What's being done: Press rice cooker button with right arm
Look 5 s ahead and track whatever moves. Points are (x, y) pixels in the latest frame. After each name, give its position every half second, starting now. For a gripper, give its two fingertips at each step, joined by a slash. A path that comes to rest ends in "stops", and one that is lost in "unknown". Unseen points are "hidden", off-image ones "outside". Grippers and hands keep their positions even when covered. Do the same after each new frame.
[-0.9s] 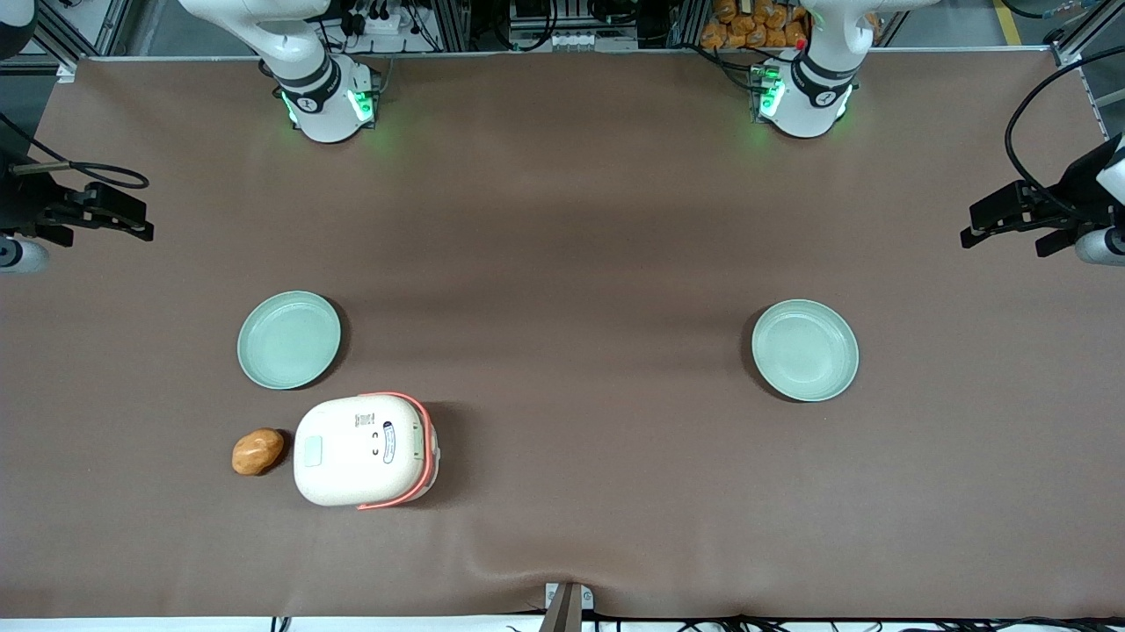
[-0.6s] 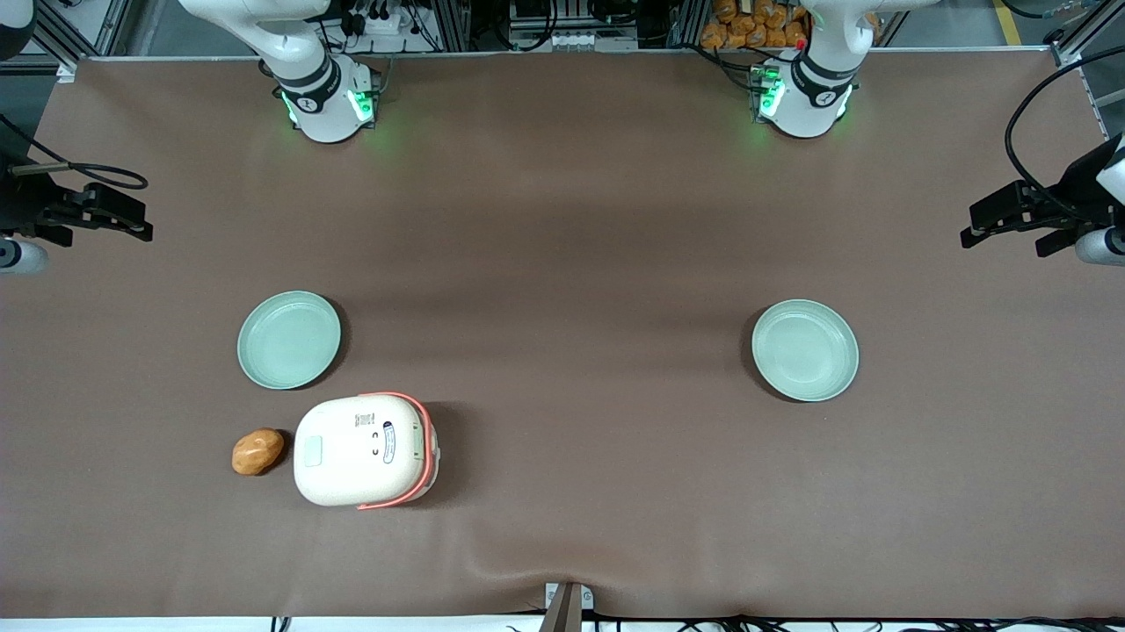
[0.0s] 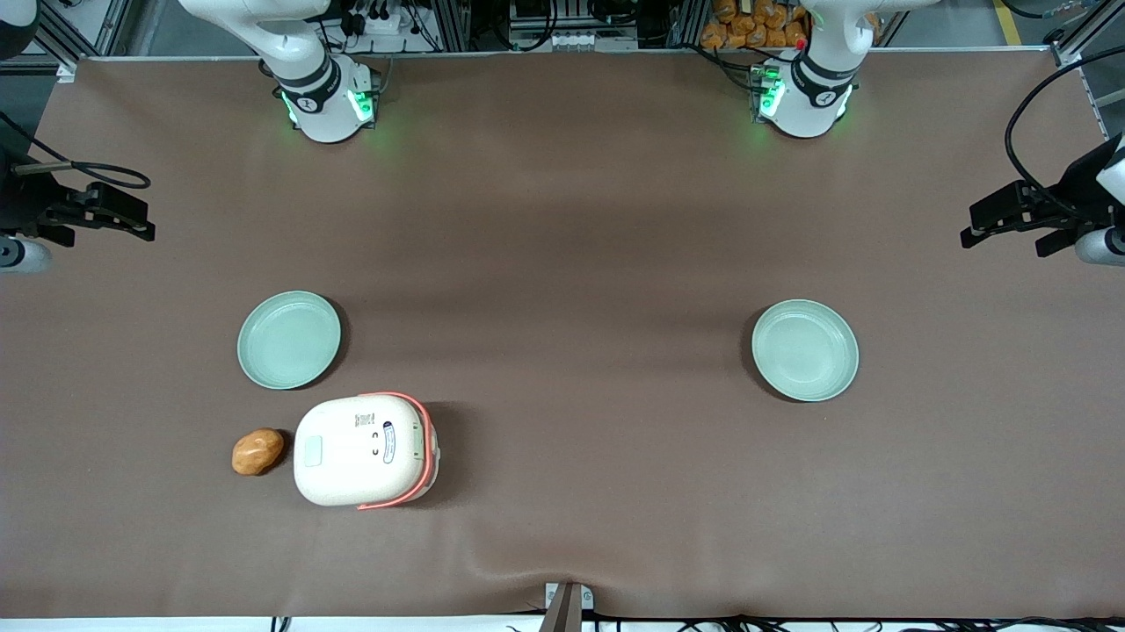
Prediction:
gripper: (80, 241)/(152, 235) (93, 243)/(166, 235) (129, 306)/(202, 295) (192, 399)/(262, 383) (254, 429)/(272, 425) (282, 443)/(283, 443) (294, 454)/(295, 454) (308, 453)/(309, 453) stops

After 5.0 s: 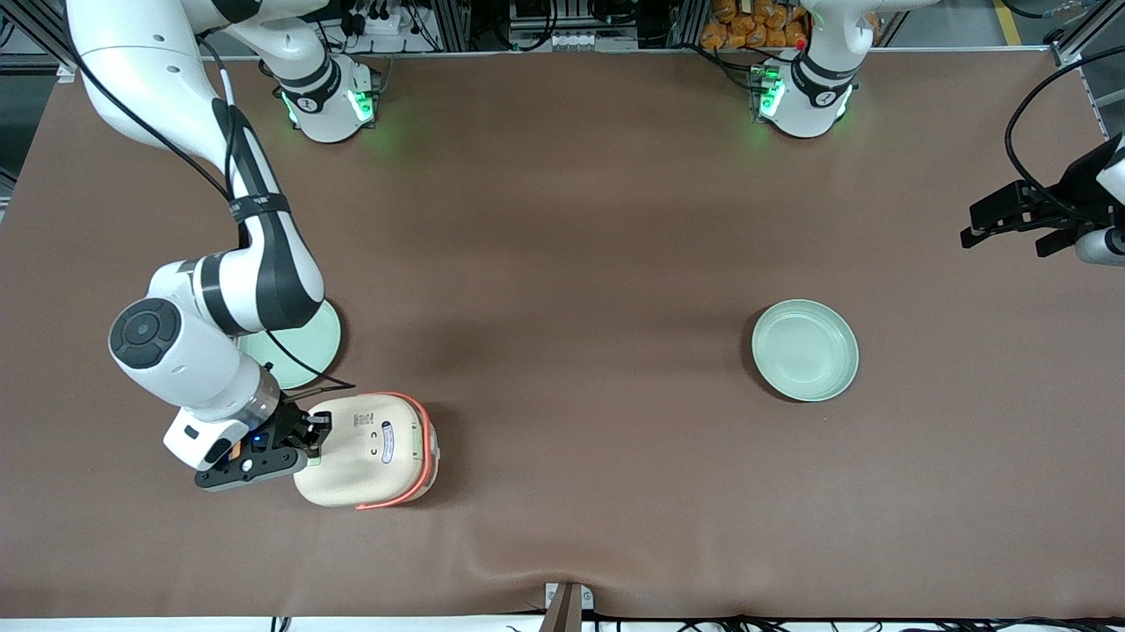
gripper: (315, 452)/(315, 452) (314, 453)/(314, 453) (314, 455)/(314, 455) (308, 450)/(309, 449) (282, 433)/(301, 427) (230, 393)/(295, 374) (157, 293)/(226, 276) (96, 260)/(163, 252) (69, 238)/(139, 233) (61, 220)/(131, 218) (60, 216)/(130, 214)

